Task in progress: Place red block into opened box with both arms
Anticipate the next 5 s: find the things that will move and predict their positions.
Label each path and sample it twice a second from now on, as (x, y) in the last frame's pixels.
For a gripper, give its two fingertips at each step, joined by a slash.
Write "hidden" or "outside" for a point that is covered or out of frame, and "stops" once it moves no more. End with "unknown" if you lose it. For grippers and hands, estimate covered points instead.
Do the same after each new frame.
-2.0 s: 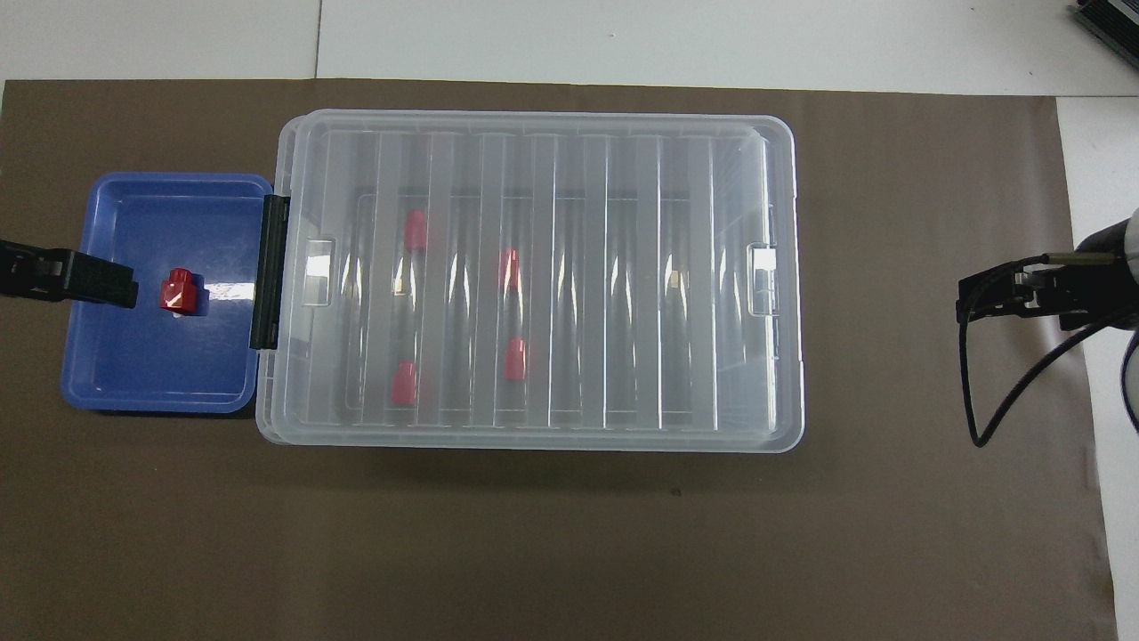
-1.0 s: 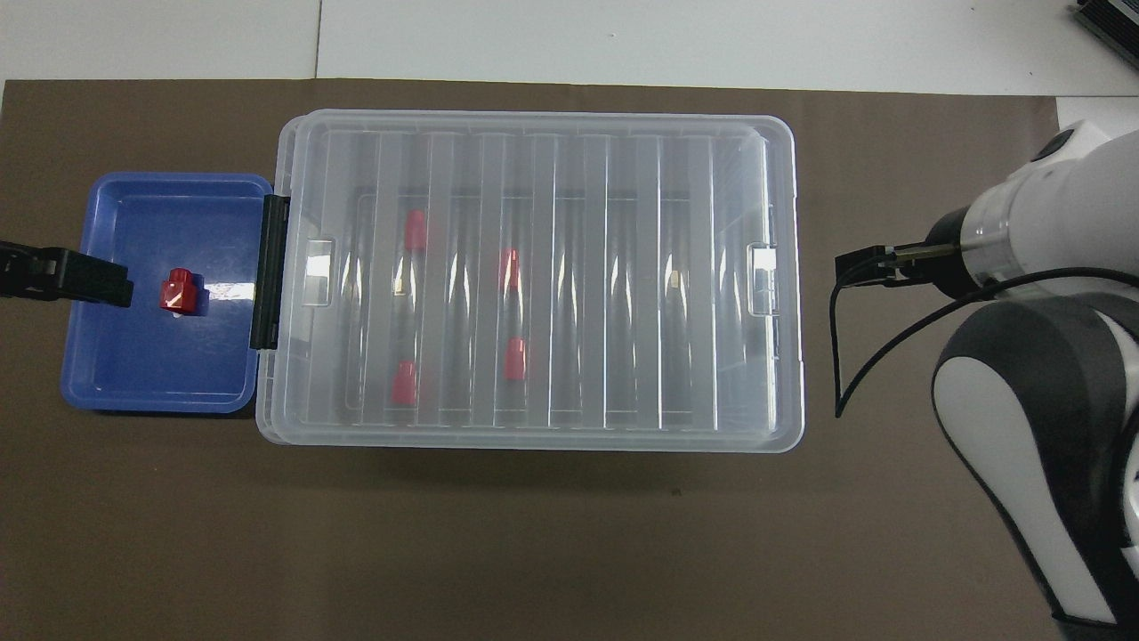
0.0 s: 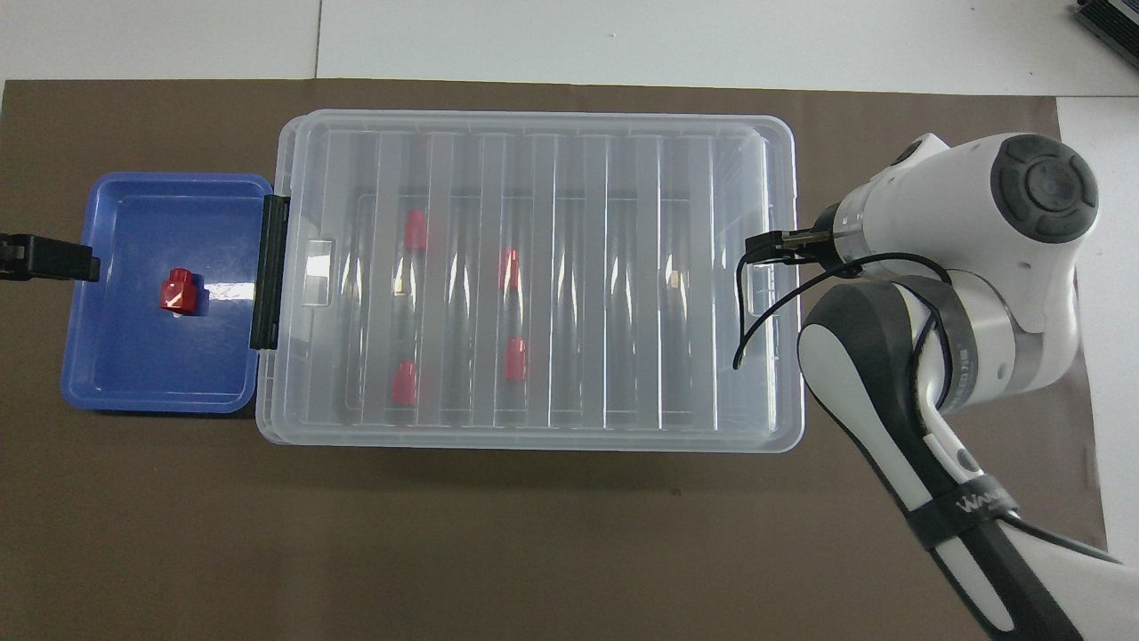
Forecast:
red block: (180, 292) (180, 292) (180, 292) (180, 292) (180, 292) (182, 290) (172, 282) (152, 268) (185, 246) (282, 234) (376, 262)
clear ribbed plastic lid: (541, 280) (542, 280) (567, 280) (601, 280) (638, 281) (667, 283) (687, 284) (700, 285) (717, 285) stops
robot's left gripper: (85, 268)/outside (151, 267)/(71, 264) (158, 290)/(87, 285) (183, 293)/(117, 292) (198, 293)/(136, 299) (189, 294)/(159, 297) (193, 281)/(169, 285) (138, 252)/(110, 261) (207, 226)/(182, 245) (345, 218)/(325, 239) (382, 242)/(363, 259)
robot's right gripper: (831, 252)/(760, 255) (847, 248)/(775, 254) (871, 239)/(796, 251) (907, 240)/(831, 251) (948, 244)/(868, 251) (983, 251)/(902, 257) (1007, 252)/(924, 259) (1028, 253)/(943, 260) (1044, 253)/(957, 263) (1058, 252)/(969, 263) (1071, 256)/(977, 261)

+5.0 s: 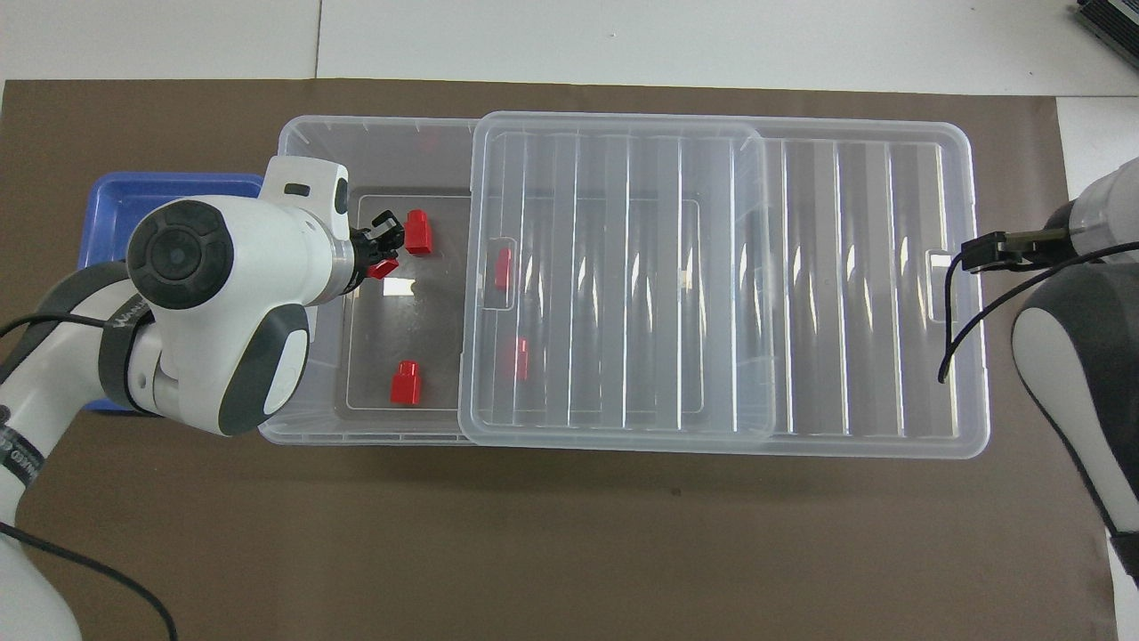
red block: (381, 264) (406, 281) stops
robot's left gripper: (383, 243)/(364, 260) (409, 275)/(387, 285) (414, 279)/(393, 289) (426, 275)/(380, 297) (417, 262)/(357, 292) (382, 244)/(324, 293) (204, 224)/(118, 269) (64, 272)/outside (129, 272)/(22, 289) (130, 271)/(25, 286) (120, 271)/(15, 285)
robot's right gripper: (1071, 258)/(978, 261) (1097, 301)/(999, 294) (1103, 316)/(1004, 307) (1102, 316)/(1003, 307) (1100, 317)/(1001, 308) (1090, 318)/(993, 308) (1090, 318)/(993, 308) (1073, 316)/(1000, 309) (1049, 291)/(1048, 291) (1082, 257)/(1082, 257) (1015, 246)/(1014, 246)

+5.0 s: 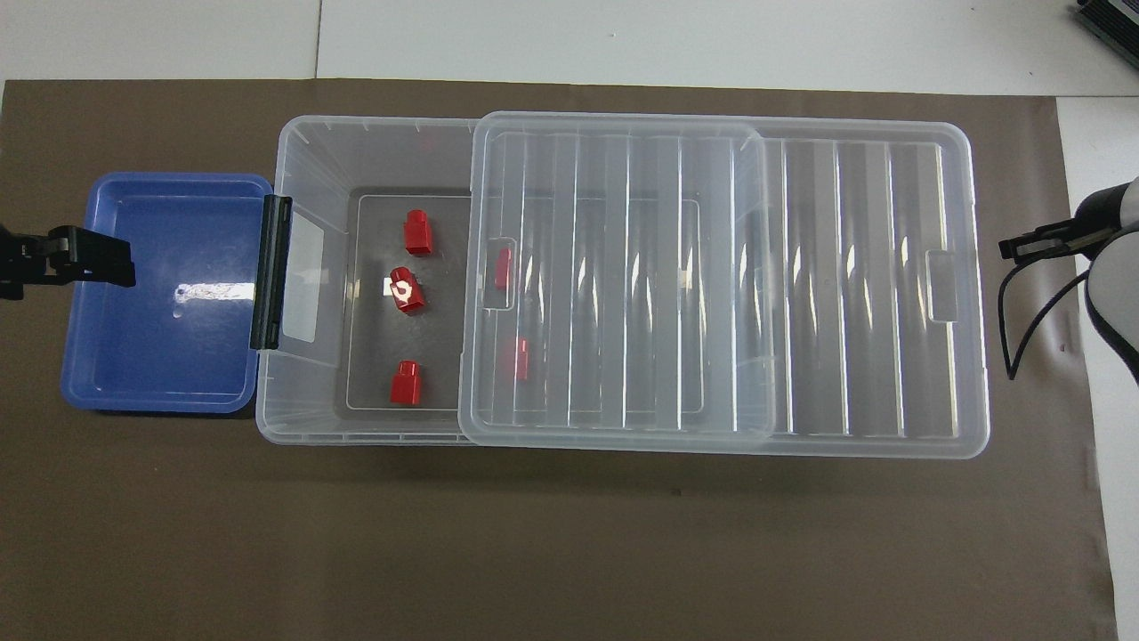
clear ribbed plastic lid: (724, 285) (711, 285) (666, 283) (618, 283) (580, 282) (564, 281) stops
robot's left gripper: (120, 271)/(15, 285) (118, 271)/(14, 285) (124, 272)/(19, 285) (119, 272)/(15, 285) (125, 272)/(21, 285) (123, 269)/(19, 282) (125, 269)/(21, 281) (123, 268)/(19, 281) (122, 267)/(18, 280) (133, 260)/(31, 273) (146, 263)/(46, 276)
robot's right gripper: (1013, 246)/(1012, 246) (971, 255)/(971, 255) (916, 250)/(915, 250) (867, 252)/(866, 252) (833, 260)/(832, 260) (815, 263)/(814, 263) (814, 263)/(813, 263) (854, 250)/(854, 251) (890, 255)/(890, 255) (842, 261)/(841, 261) (817, 267)/(816, 267)

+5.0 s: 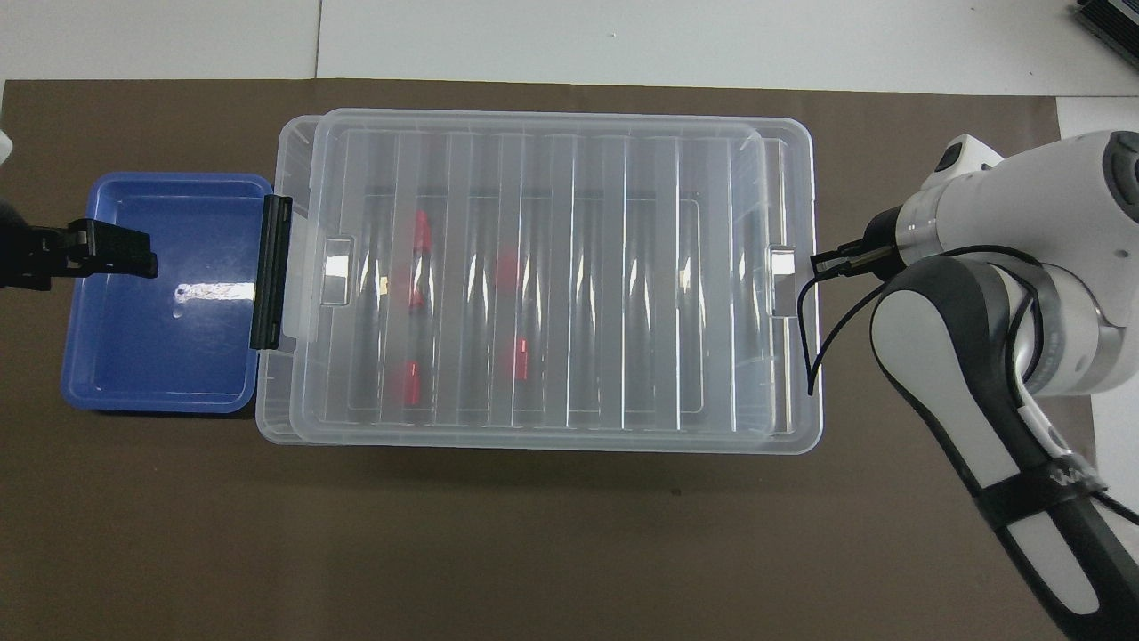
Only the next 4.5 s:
robot's right gripper: (818, 267)/(817, 267) (806, 267)/(805, 267) (801, 268)/(801, 268) (855, 255)/(849, 256) (1010, 265)/(934, 266) (1108, 302)/(1006, 294) (1097, 311)/(996, 303) (1085, 316)/(987, 309) (1081, 312)/(983, 304) (1082, 297)/(983, 290)

